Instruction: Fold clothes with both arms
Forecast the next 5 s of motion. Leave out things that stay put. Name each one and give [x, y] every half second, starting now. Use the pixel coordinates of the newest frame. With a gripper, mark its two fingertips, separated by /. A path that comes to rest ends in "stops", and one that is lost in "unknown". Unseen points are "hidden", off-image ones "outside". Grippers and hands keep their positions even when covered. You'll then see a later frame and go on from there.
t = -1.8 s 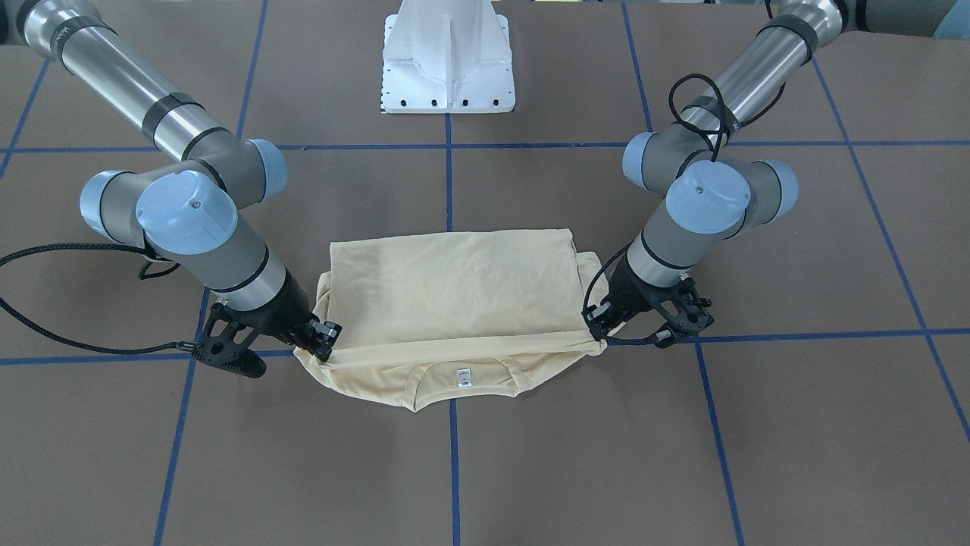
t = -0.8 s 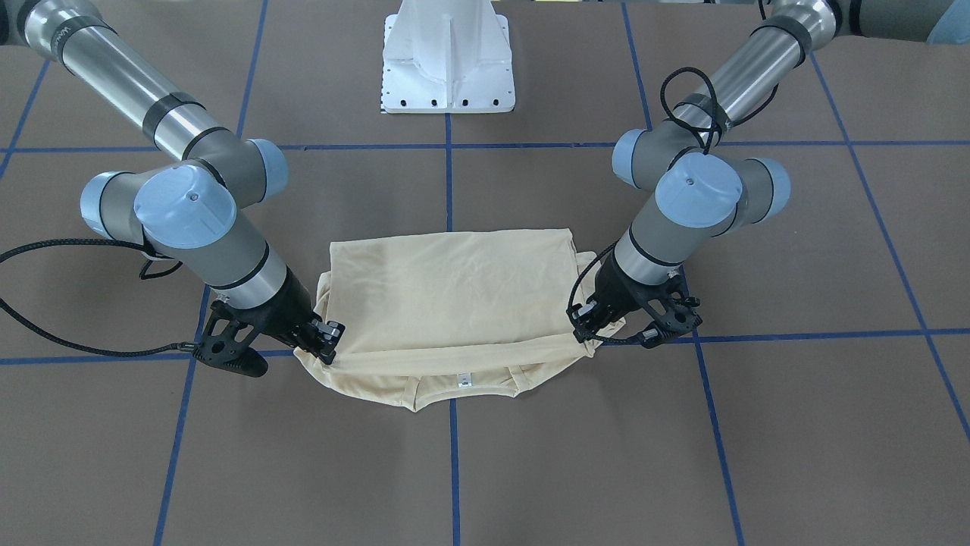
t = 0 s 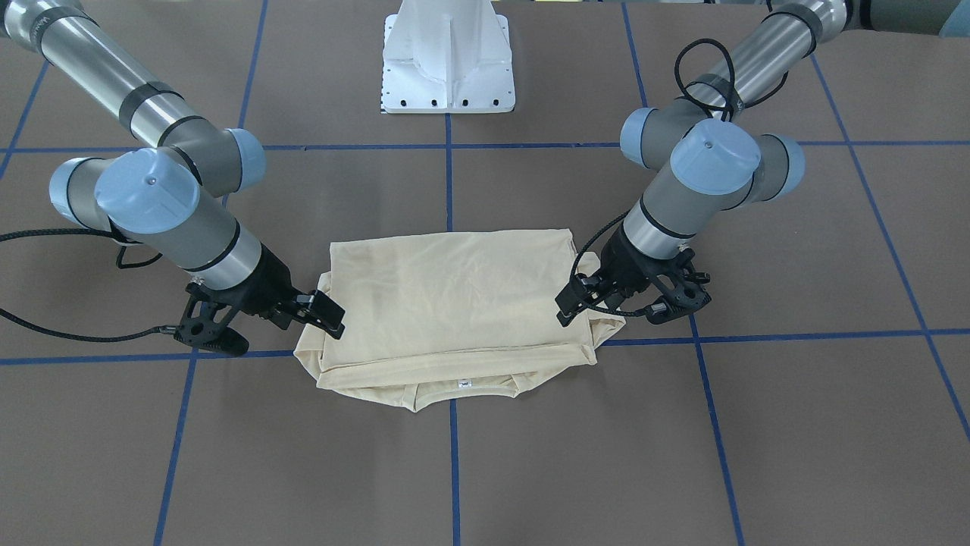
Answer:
cream folded T-shirt: [456, 314] [456, 314] [456, 314] [456, 314] [456, 314] [456, 314] [456, 314] [451, 307] [423, 274] [397, 242] [388, 219]
robot's left gripper: [607, 309]/[563, 323] [607, 294]/[563, 304] [606, 293]/[562, 303] [606, 293]/[562, 303] [606, 293]/[562, 303] [607, 293]/[563, 303] [607, 293]/[563, 303] [606, 293]/[562, 303] [606, 292]/[562, 302] [611, 291]/[567, 302] [613, 292]/[570, 302]
robot's right gripper: [340, 336]/[294, 328] [335, 266]/[290, 263] [365, 240]/[321, 234] [359, 243]/[329, 238] [344, 248]/[335, 246] [341, 246]/[340, 246] [344, 238]/[343, 238] [346, 236]/[345, 236] [345, 196]/[344, 196] [312, 134]/[311, 134] [320, 76]/[319, 76]

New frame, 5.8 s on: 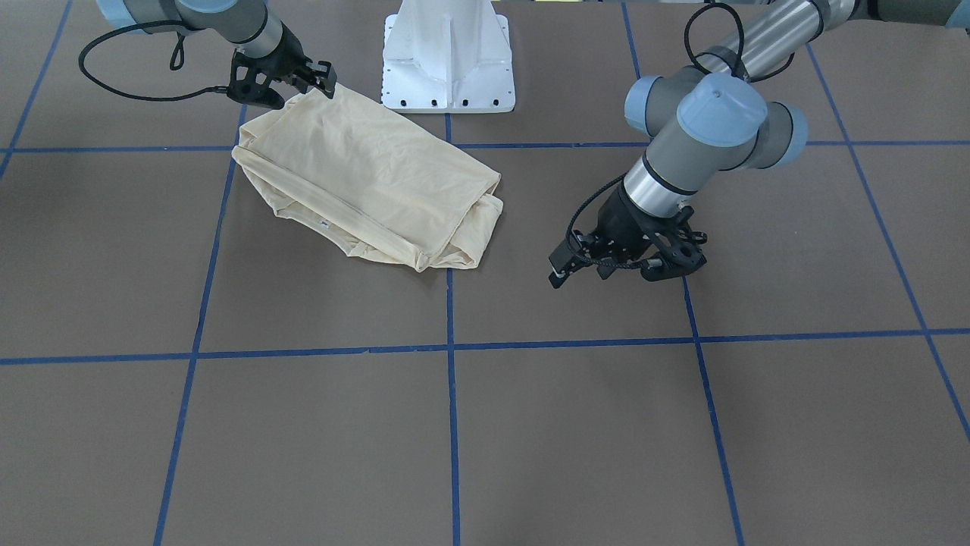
cream folded T-shirt: [373, 181] [373, 181] [373, 181] [373, 181] [373, 181] [373, 181] [373, 181] [377, 184] [384, 189] [390, 195] [411, 226]
robot's left gripper: [581, 251]/[537, 257] [523, 170]/[481, 176] [501, 150]/[462, 158] [506, 161]/[470, 171] [504, 165]/[473, 174] [501, 168]/[475, 176] [499, 171]/[478, 177] [490, 176]/[487, 177] [486, 185]/[485, 185] [502, 225]/[501, 225] [523, 289]/[522, 289]
robot's right gripper: [335, 111]/[303, 107] [319, 149]/[274, 150] [314, 169]/[267, 173] [315, 172]/[267, 176] [314, 172]/[267, 176] [314, 173]/[267, 177] [313, 175]/[265, 178] [312, 177]/[265, 180] [306, 180]/[259, 182] [302, 181]/[255, 183] [299, 183]/[252, 185]

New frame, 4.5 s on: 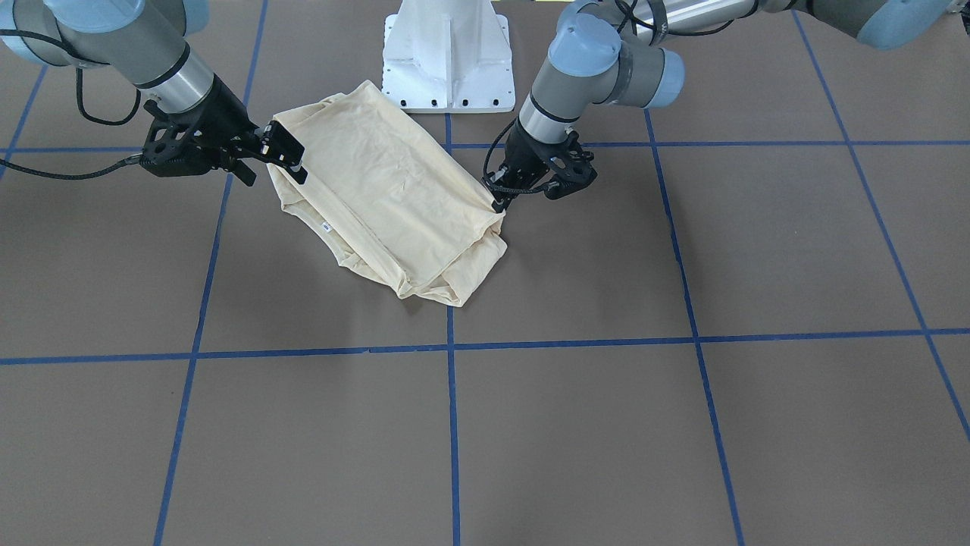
cream folded T-shirt: [390, 194] [410, 225] [431, 257] [446, 279] stops
robot's left gripper: [502, 223]/[501, 224] [522, 287]/[521, 287] [528, 346]/[527, 347] [543, 363]/[528, 369] [592, 319]/[548, 331] [625, 280]/[578, 289] [637, 275]/[590, 284] stops
robot's right gripper: [302, 181]/[255, 183] [299, 183]/[252, 185] [298, 184]/[251, 185] [301, 184]/[254, 186] [323, 189]/[274, 191] [390, 179]/[337, 185] [402, 176]/[354, 186] [401, 179]/[355, 188] [394, 176]/[348, 184] [385, 180]/[337, 187] [358, 189]/[309, 194]

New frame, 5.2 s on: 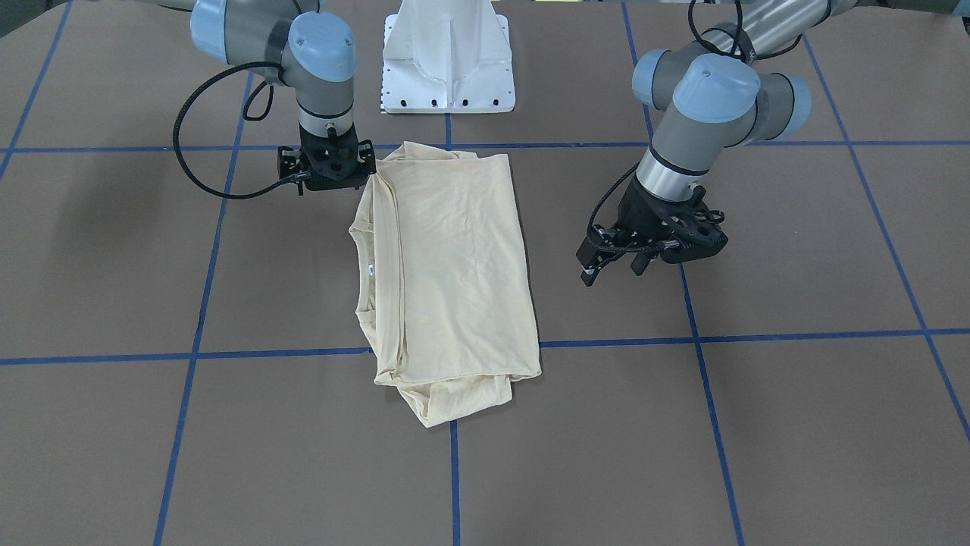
robot's right gripper: [354, 187]/[304, 193] [388, 193]/[339, 205] [407, 185]/[361, 198] [402, 185]/[373, 194] [394, 190]/[381, 194] [386, 193]/[386, 193] [374, 189]/[373, 189] [342, 186]/[342, 186] [357, 189]/[330, 196] [381, 224]/[328, 236] [389, 291]/[335, 304]

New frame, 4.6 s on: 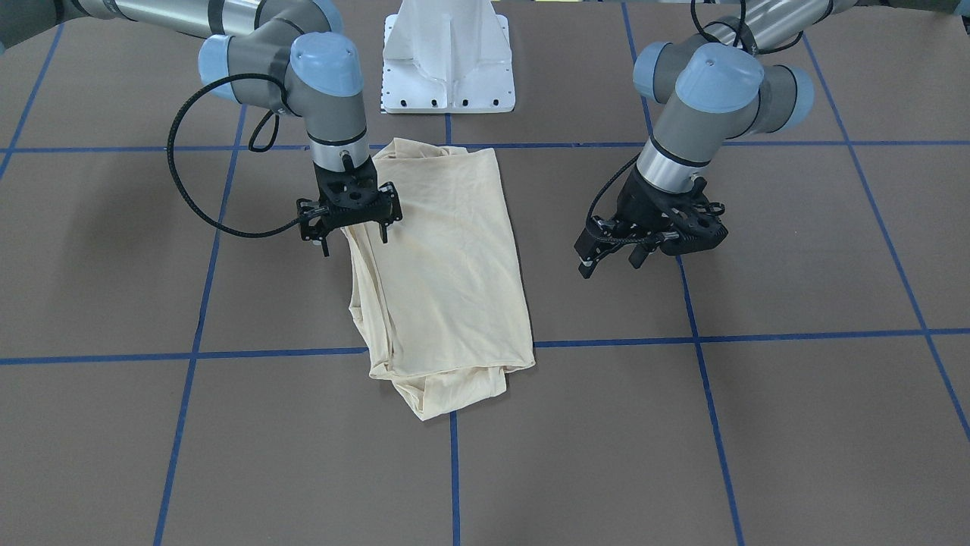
cream folded T-shirt: [438, 275] [438, 275] [431, 277] [424, 279] stops
robot's left gripper: [631, 266]/[585, 275] [633, 268]/[587, 276] [634, 269]/[588, 277] [634, 269]/[588, 277] [634, 269]/[588, 278] [631, 265]/[585, 274] [625, 258]/[579, 265] [559, 208]/[517, 210] [506, 165]/[469, 166] [500, 159]/[464, 161] [500, 161]/[463, 164]
robot's right gripper: [382, 240]/[329, 252] [395, 304]/[341, 316] [399, 329]/[345, 342] [370, 339]/[316, 352] [337, 344]/[280, 359] [321, 329]/[263, 346] [340, 277]/[282, 296] [341, 230]/[283, 237] [348, 202]/[291, 207] [353, 197]/[296, 202] [354, 196]/[297, 202]

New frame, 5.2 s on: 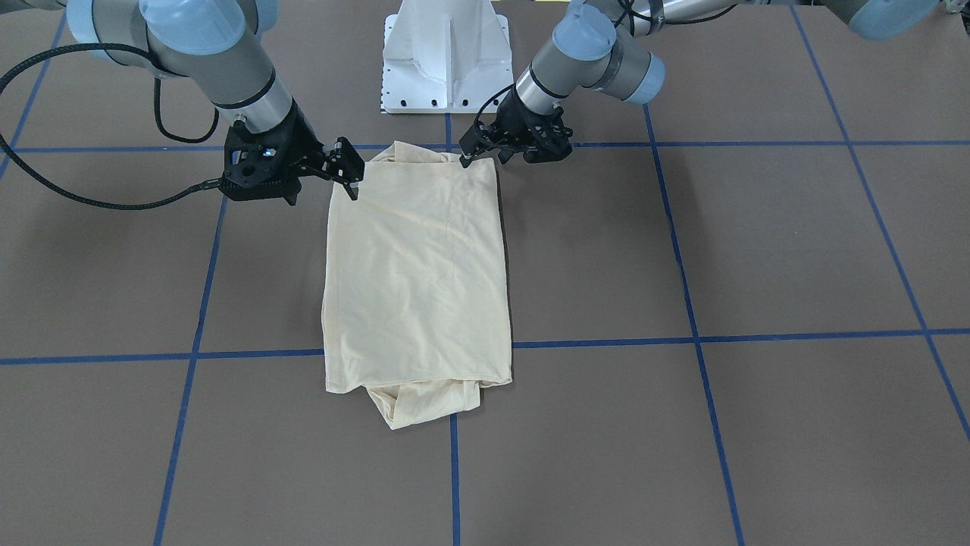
robot's left gripper: [498, 162]/[463, 165] [492, 164]/[463, 167] [490, 165]/[464, 168] [485, 167]/[467, 168] stops
robot's right gripper: [354, 196]/[297, 202] [353, 197]/[297, 202] [353, 197]/[297, 202] [352, 198]/[296, 203] [356, 194]/[301, 197] [383, 173]/[333, 167] [397, 161]/[355, 146] [393, 171]/[353, 154] [394, 175]/[354, 158] [390, 175]/[364, 163] [389, 174]/[364, 163]

